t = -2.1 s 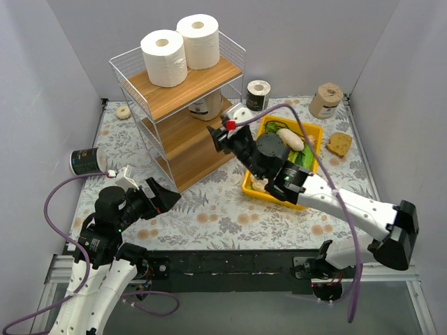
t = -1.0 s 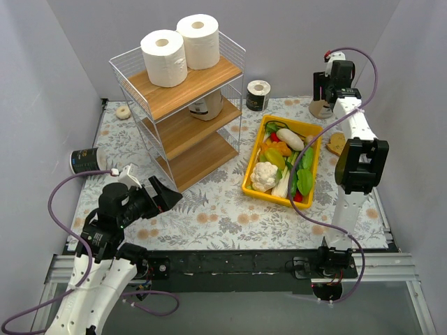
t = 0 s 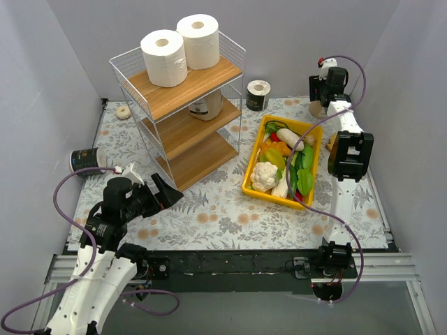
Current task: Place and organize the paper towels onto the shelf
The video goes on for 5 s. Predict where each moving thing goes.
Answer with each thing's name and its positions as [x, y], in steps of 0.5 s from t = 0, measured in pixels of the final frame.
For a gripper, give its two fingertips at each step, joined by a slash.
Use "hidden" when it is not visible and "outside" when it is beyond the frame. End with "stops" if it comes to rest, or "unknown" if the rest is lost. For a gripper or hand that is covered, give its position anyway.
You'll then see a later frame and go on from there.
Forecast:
brown paper-wrapped roll: [325, 100] [325, 101] [323, 98] [319, 93] [293, 137] [283, 163] [283, 169] [285, 170] [286, 170] [286, 170] [285, 174]
robot's left gripper: [164, 203]/[182, 194] [163, 202]/[181, 193] [163, 203]/[181, 193] [164, 200]/[182, 192] [176, 191]/[187, 188] [189, 173]/[194, 171] [221, 168]/[228, 165] [254, 172]/[260, 173] [258, 166]/[260, 172] [267, 171]/[269, 177] [270, 175]/[272, 178]
robot's right gripper: [315, 93]/[331, 90] [319, 94]/[326, 93] [317, 91]/[324, 90] [323, 81]/[331, 80] [298, 136]/[304, 131] [295, 173]/[298, 164] [298, 173]/[301, 165] [302, 174]/[304, 166] [304, 173]/[306, 165] [302, 173]/[303, 165] [301, 178]/[303, 171]

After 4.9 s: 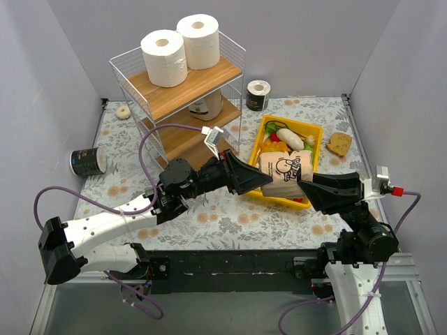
brown paper-wrapped roll: [286, 174] [278, 174] [232, 157] [202, 147] [181, 137] [181, 133] [181, 130] [183, 125] [183, 123] [176, 118] [173, 117]
robot's left gripper: [269, 175]/[272, 178] [262, 175]/[265, 177] [221, 160]/[228, 162] [198, 150]/[206, 154] [189, 139]/[197, 144] [185, 137]/[195, 143] [180, 131]/[196, 141] [178, 122]/[197, 133] [197, 129]/[206, 135] [184, 123]/[191, 128] [194, 124]/[217, 137]
robot's right gripper: [301, 178]/[303, 170] [299, 178]/[309, 164] [310, 175]/[329, 165] [309, 174]/[328, 167] [309, 174]/[329, 166] [310, 174]/[330, 166] [311, 175]/[332, 166] [309, 176]/[330, 167] [309, 176]/[329, 167] [309, 176]/[330, 167] [308, 172]/[328, 167]

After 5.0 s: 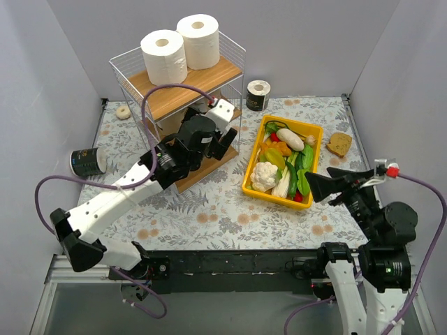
black-wrapped paper roll: [258, 96] [258, 96] [258, 96] [258, 96] [257, 96] [254, 96] [255, 97] [261, 90] [277, 99] [259, 144] [227, 168]
robot's left gripper: [195, 124]/[219, 138] [192, 154]/[216, 168] [174, 181]/[196, 191] [171, 183]/[194, 192] [169, 182]/[192, 191] [168, 182]/[191, 190] [167, 182]/[191, 190] [167, 182]/[190, 190] [166, 181]/[189, 189] [164, 181]/[187, 189] [161, 180]/[185, 187]
robot's right gripper: [308, 171]/[328, 167] [299, 147]/[319, 153] [284, 101]/[301, 109] [269, 90]/[280, 99] [263, 88]/[273, 96] [263, 88]/[268, 92] [264, 89]/[269, 93] [270, 80]/[276, 85] [289, 87]/[295, 91] [269, 133]/[275, 136] [234, 157]/[241, 158]

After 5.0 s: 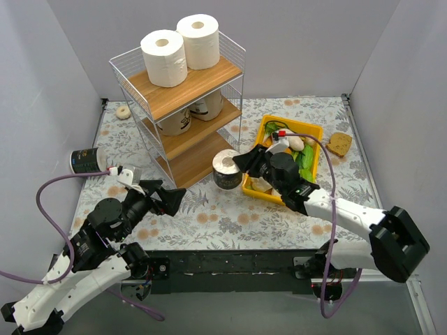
black-wrapped paper roll: [228, 169] [217, 158] [210, 146] [206, 142] [205, 144] stops
robot's left gripper: [162, 180]/[185, 187] [161, 180]/[184, 188] [161, 180]/[184, 188] [161, 180]/[184, 188] [161, 181]/[184, 188] [162, 181]/[185, 188] [162, 180]/[186, 186] [146, 164]/[170, 162] [119, 160]/[141, 144] [113, 156]/[136, 138] [111, 162]/[135, 143]
robot's right gripper: [235, 156]/[242, 158] [225, 144]/[231, 146] [220, 132]/[226, 135] [217, 132]/[223, 135] [215, 134]/[221, 137] [209, 126]/[225, 133] [226, 152]/[243, 157] [262, 172]/[270, 171] [276, 182]/[284, 181] [281, 184]/[289, 184] [284, 185]/[292, 185]

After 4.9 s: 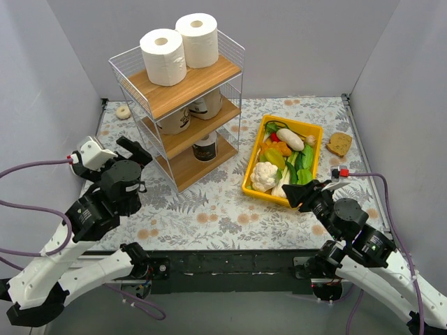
black-wrapped paper roll: [88, 161] [88, 161] [88, 161] [88, 161] [88, 161] [88, 161] [87, 161] [87, 160] [89, 160] hidden [146, 172]
robot's left gripper: [112, 160]/[135, 142] [94, 173]/[112, 152] [90, 179]/[108, 162] [90, 173]/[107, 162] [82, 171]/[100, 161] [85, 171]/[102, 164] [80, 162]/[96, 157] [82, 161]/[97, 157] [87, 163]/[96, 160] [88, 165]/[96, 160] [128, 173]/[137, 167]
robot's right gripper: [284, 185]/[291, 185] [286, 185]/[294, 184] [289, 187]/[297, 186] [304, 187]/[311, 185] [313, 184]/[322, 182] [316, 182]/[325, 181] [315, 181]/[324, 180] [316, 180]/[326, 179] [318, 180]/[328, 178] [333, 176]/[343, 175] [320, 182]/[331, 180]

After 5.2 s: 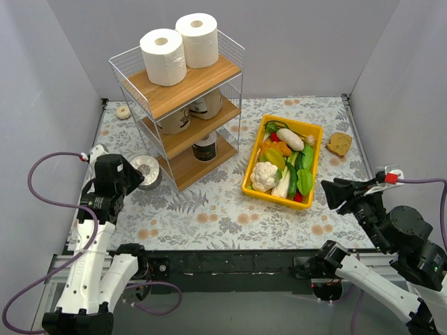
black-wrapped paper roll: [146, 172] [154, 183] [178, 196] [182, 185] [186, 196] [190, 205] [194, 207] [194, 207] [194, 205] [198, 200] [203, 196]
robot's left gripper: [131, 179]/[138, 173] [137, 190]/[144, 183] [161, 198]/[169, 195] [165, 189]/[172, 184] [171, 200]/[177, 194] [171, 208]/[181, 197] [159, 193]/[174, 180] [147, 191]/[163, 177] [144, 192]/[160, 177] stops
robot's right gripper: [323, 180]/[334, 178] [318, 180]/[329, 178] [314, 182]/[325, 179] [307, 181]/[319, 177] [265, 186]/[275, 183] [239, 187]/[250, 185] [205, 195]/[219, 195] [196, 198]/[209, 197] [197, 197]/[205, 197] [205, 184]/[212, 185] [209, 170]/[219, 173]

